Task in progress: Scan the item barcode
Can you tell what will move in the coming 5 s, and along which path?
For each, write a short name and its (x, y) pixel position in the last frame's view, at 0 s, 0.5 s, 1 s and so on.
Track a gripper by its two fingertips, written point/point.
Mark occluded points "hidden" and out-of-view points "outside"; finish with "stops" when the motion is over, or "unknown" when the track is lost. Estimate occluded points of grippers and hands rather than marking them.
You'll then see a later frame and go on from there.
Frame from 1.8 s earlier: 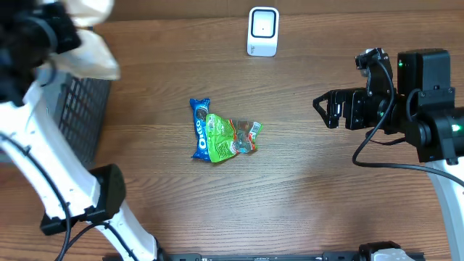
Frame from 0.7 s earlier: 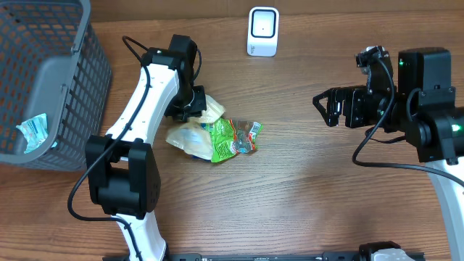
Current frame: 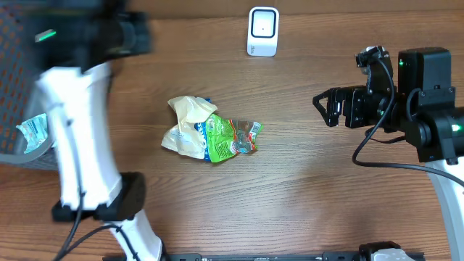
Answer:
teal packet: (35, 133) (35, 133) (35, 133) hidden hidden hidden (35, 125) (7, 74) (79, 93) (150, 112) (221, 130)
robot's left gripper: (114, 40)/(136, 35) outside outside/(8, 117) (14, 143)/(34, 125) (29, 149)/(48, 133) (48, 138)/(49, 137) (36, 116)/(37, 115) outside (114, 69)/(116, 68) (205, 103)/(206, 103) (221, 138)/(223, 138)

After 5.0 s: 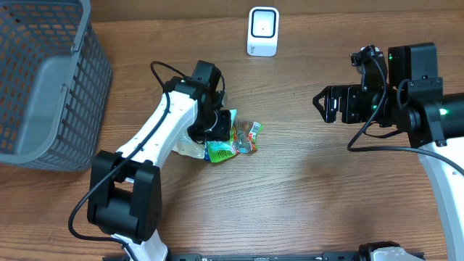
teal packet: (221, 130) (225, 145) (229, 160) (233, 175) (233, 175) (233, 175) (234, 181) (235, 183) (250, 156) (266, 133) (276, 132)
robot's left gripper: (221, 138)/(223, 138) (219, 131)/(231, 130) (194, 50)/(211, 50) (151, 40)/(173, 37) (144, 43)/(186, 37) (143, 44)/(187, 37) (143, 44)/(187, 37) (143, 44)/(187, 37) (143, 44)/(187, 37) (143, 44)/(187, 37) (152, 45)/(195, 38)
robot's right gripper: (315, 101)/(351, 98) (314, 99)/(351, 96) (310, 101)/(343, 98) (272, 133)/(302, 122) (244, 170)/(268, 152) (234, 179)/(256, 161) (234, 194)/(250, 179) (246, 191)/(250, 187) (236, 172)/(239, 170) (271, 143)/(273, 144) (278, 129)/(280, 130)

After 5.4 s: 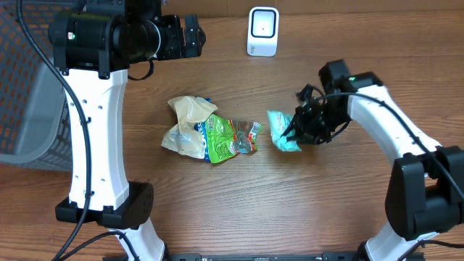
teal packet: (283, 131) (285, 141) (287, 151) (288, 154) (290, 154) hidden (284, 149) (284, 149) (271, 144) (254, 132) (254, 97)
robot's left gripper: (158, 46)/(200, 39) (158, 44)/(201, 37) (131, 46)/(172, 32) (136, 65)/(170, 47) (137, 66)/(171, 48) (137, 67)/(171, 49) (137, 67)/(171, 49) (137, 68)/(171, 50) (137, 69)/(171, 51) (137, 71)/(171, 53) (137, 73)/(171, 55)
robot's right gripper: (284, 141)/(288, 143) (294, 140)/(308, 140) (272, 145)/(285, 139) (278, 163)/(291, 155) (279, 173)/(292, 164) (282, 165)/(292, 158) (280, 150)/(296, 139) (283, 151)/(298, 142) (286, 152)/(287, 152) (255, 125)/(257, 125) (252, 102)/(252, 103)

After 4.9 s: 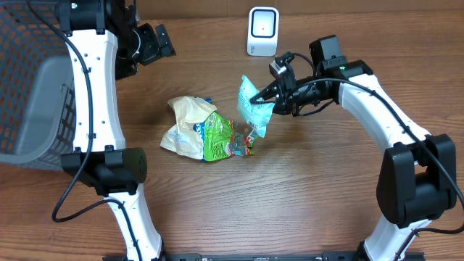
teal packet: (254, 107) (252, 59) (259, 51) (266, 42) (271, 34) (265, 45) (263, 72) (267, 66) (267, 16) (259, 9) (258, 7)
robot's right gripper: (252, 104)/(252, 105) (248, 52)/(248, 53) (267, 27)/(267, 28) (269, 27)/(268, 28) (268, 26)/(268, 27) (258, 41)/(258, 42) (263, 77)/(264, 78) (261, 66)/(263, 65) (272, 8)/(274, 8) (263, 20)/(264, 19) (263, 17)/(265, 16)

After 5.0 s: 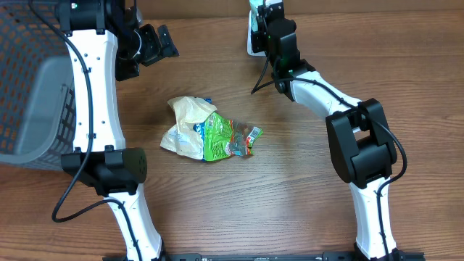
teal packet: (258, 7) (257, 3) (265, 19) (346, 61) (364, 90) (367, 116) (368, 127) stops
green snack bag: (231, 138) (231, 138) (231, 138) (231, 138) (231, 138) (231, 138) (231, 138) (231, 138) (234, 139) (249, 145) (262, 134)
robot's right gripper: (263, 17)/(265, 16) (265, 16)/(266, 16) (270, 28)/(271, 28) (354, 61)/(355, 61) (380, 107)/(382, 108) (365, 119)/(381, 129) (333, 99)/(347, 108) (255, 131)/(272, 136) (242, 148)/(248, 150) (268, 146)/(268, 146) (281, 119)/(299, 115)

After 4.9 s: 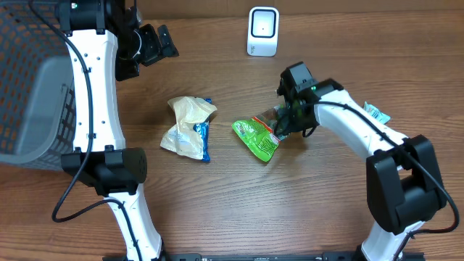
green snack bag: (262, 133) (262, 135) (262, 135) (266, 133) (285, 130) (286, 129) (284, 130) (280, 130) (283, 124) (291, 113) (286, 125)
robot's right gripper: (283, 126)/(300, 120) (246, 106)/(275, 115) (250, 130)/(277, 146) (271, 140)/(283, 144) (293, 136)/(313, 135) (287, 127)/(308, 131) (288, 133)/(305, 139) (289, 134)/(293, 137) (297, 139)/(297, 139) (304, 107)/(304, 107) (298, 123)/(299, 123)

